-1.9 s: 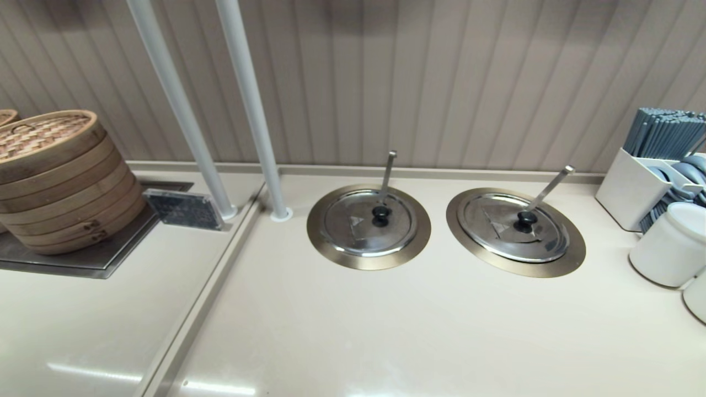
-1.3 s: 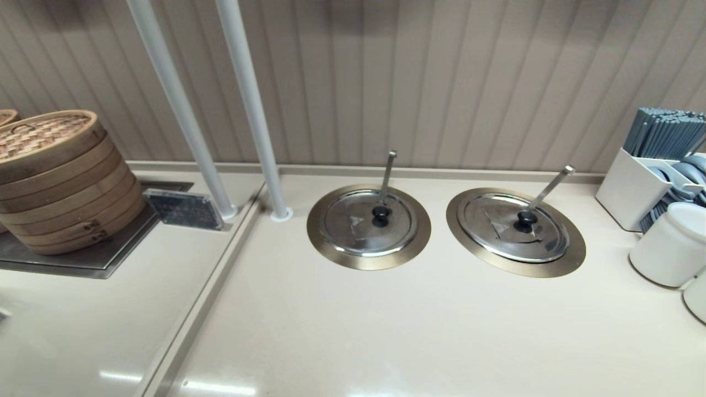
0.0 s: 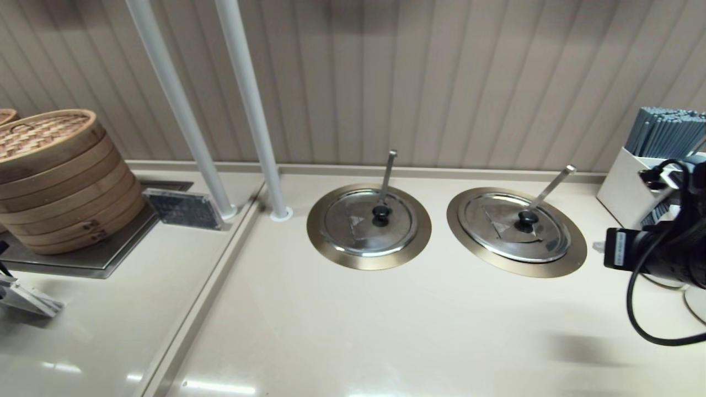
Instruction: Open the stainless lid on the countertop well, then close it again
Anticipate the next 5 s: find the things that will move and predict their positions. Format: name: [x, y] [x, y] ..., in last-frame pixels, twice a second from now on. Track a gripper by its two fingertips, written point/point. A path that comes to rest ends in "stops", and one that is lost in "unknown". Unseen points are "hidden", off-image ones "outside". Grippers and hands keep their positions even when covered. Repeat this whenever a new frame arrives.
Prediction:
robot's right gripper: [597, 248]/[599, 248] [538, 203]/[539, 203] [522, 213]/[545, 214] [518, 207]/[554, 210] [514, 212]/[548, 216] [510, 219]/[543, 222] [507, 219]/[540, 222] [506, 214]/[538, 218] [505, 210]/[537, 214] stops

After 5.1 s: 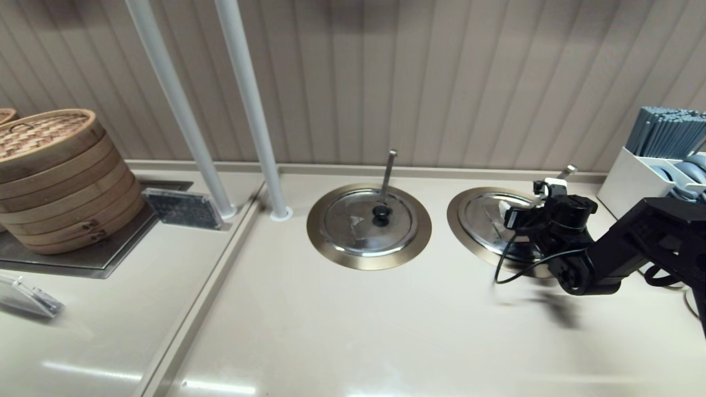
robot's right gripper: [502, 204]/[535, 208] [505, 207]/[537, 211] [504, 211]/[536, 214] [499, 212]/[532, 216] [500, 209]/[532, 213] [499, 203]/[532, 207] [494, 198]/[527, 202] [485, 195]/[519, 199] [471, 197]/[505, 200] [462, 192]/[497, 196] [470, 178]/[507, 182]

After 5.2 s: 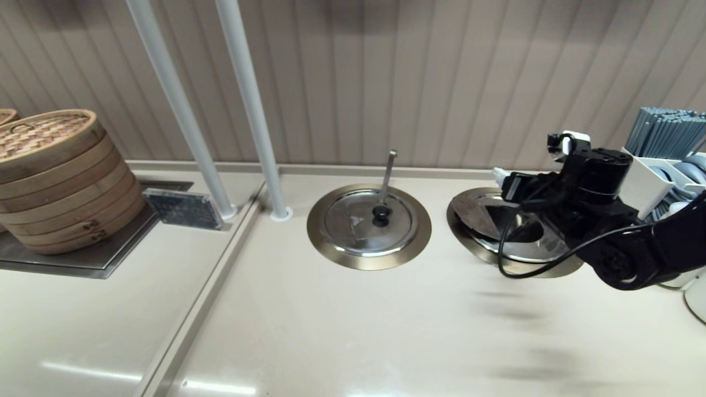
long-handled metal ladle: hidden hidden hidden [539, 216] [530, 215] [526, 214] [529, 210] [529, 201] [532, 190] stops
robot's right gripper: [497, 173]/[535, 180] [531, 185]/[568, 195] [539, 199]/[574, 209] [535, 196]/[567, 206] [527, 193]/[557, 203] [528, 195]/[551, 202] [542, 192]/[544, 192] [540, 182]/[542, 183] [531, 164]/[533, 164] [548, 170]/[549, 170] [550, 162]/[551, 162]

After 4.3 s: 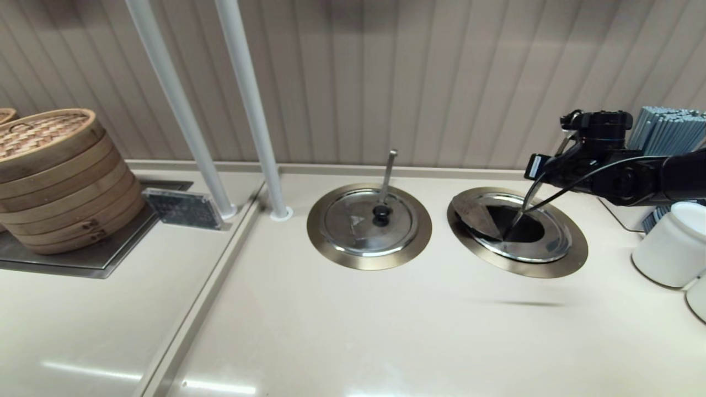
long-handled metal ladle: [536, 185] [535, 188] [535, 190] [533, 192] [527, 194] [521, 196] [534, 193] [525, 189] [523, 200] [539, 197] [515, 198]
robot's right gripper: [532, 170]/[534, 170] [556, 170]/[557, 170] [529, 162]/[530, 162] [547, 175]/[549, 175] [540, 163]/[542, 163] [517, 170]/[518, 170] [539, 177]/[540, 177] [521, 167]/[522, 168] [527, 183]/[528, 183] [541, 173]/[542, 173] [514, 178]/[516, 178]

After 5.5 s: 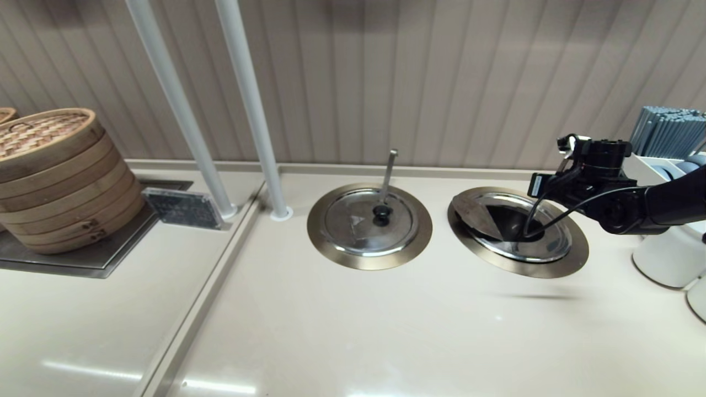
long-handled metal ladle: [537, 202] [533, 202] [531, 203] [530, 202] [528, 201] [523, 204] [520, 206] [540, 222] [545, 217] [542, 225] [554, 234]
robot's right gripper: [541, 182]/[543, 182] [536, 179]/[537, 179] [534, 179]/[536, 180] [533, 179]/[537, 179] [521, 176]/[549, 178] [510, 177]/[546, 180] [506, 179]/[545, 182] [520, 201]/[563, 206] [520, 194]/[564, 199] [518, 207]/[562, 211] [523, 217]/[569, 223]

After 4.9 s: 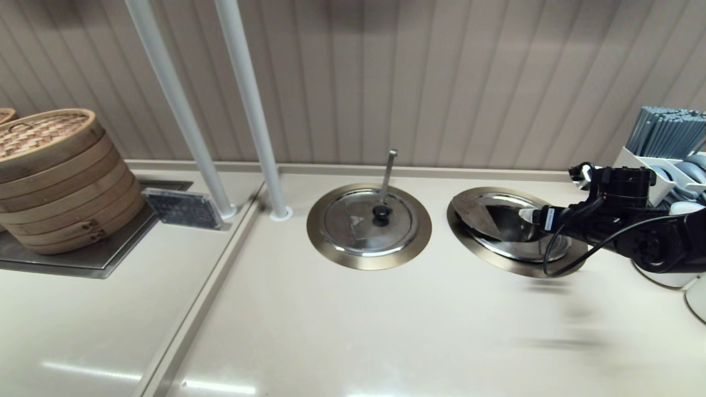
long-handled metal ladle: [554, 233] [555, 239] [553, 242] hidden hidden [567, 226] [567, 226] [567, 226] hidden hidden hidden
robot's right gripper: [522, 214]/[568, 220] [525, 225]/[573, 232] [516, 242]/[562, 248] [509, 240]/[558, 245] [496, 227]/[547, 222] [471, 226]/[519, 207] [457, 240]/[502, 218] [467, 225]/[512, 207] [490, 215]/[537, 199] [536, 198]/[591, 185] [542, 177]/[603, 170]

